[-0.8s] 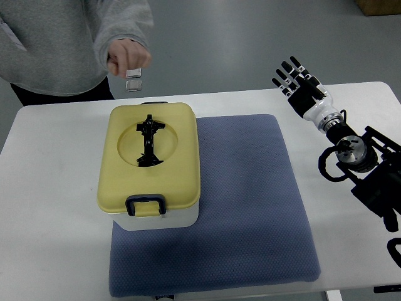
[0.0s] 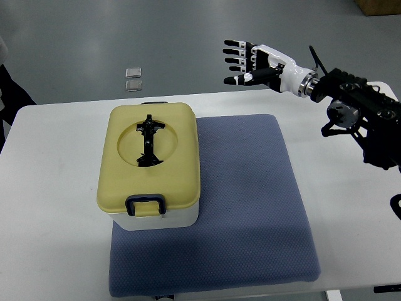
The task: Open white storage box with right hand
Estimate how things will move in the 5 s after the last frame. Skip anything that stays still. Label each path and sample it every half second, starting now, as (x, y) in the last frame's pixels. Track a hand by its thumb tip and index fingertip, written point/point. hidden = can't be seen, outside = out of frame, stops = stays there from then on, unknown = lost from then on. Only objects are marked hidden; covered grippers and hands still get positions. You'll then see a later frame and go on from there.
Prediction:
yellow lid with black handle: (150, 157) (150, 157) (150, 157) (150, 157) (148, 156) (147, 155) (185, 132) (223, 108) (280, 114) (275, 137) (250, 154)
black and white robot hand: (225, 81)/(226, 43) (205, 100)/(187, 63) (184, 118)/(149, 83) (164, 137)/(110, 103) (156, 133)/(119, 114) (149, 128)/(128, 125) (191, 99)/(170, 95) (235, 70)/(211, 65) (293, 83)/(274, 80) (284, 115)/(269, 112) (252, 136)/(230, 125)

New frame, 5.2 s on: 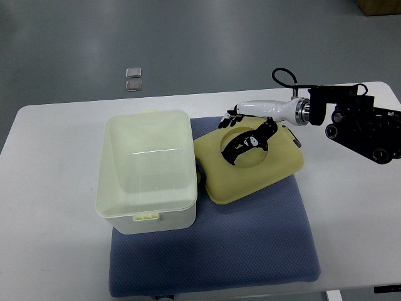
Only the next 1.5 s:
black and white robot hand: (246, 142)/(220, 127) (264, 163)/(227, 125) (260, 65)/(260, 27) (304, 59)/(280, 23)

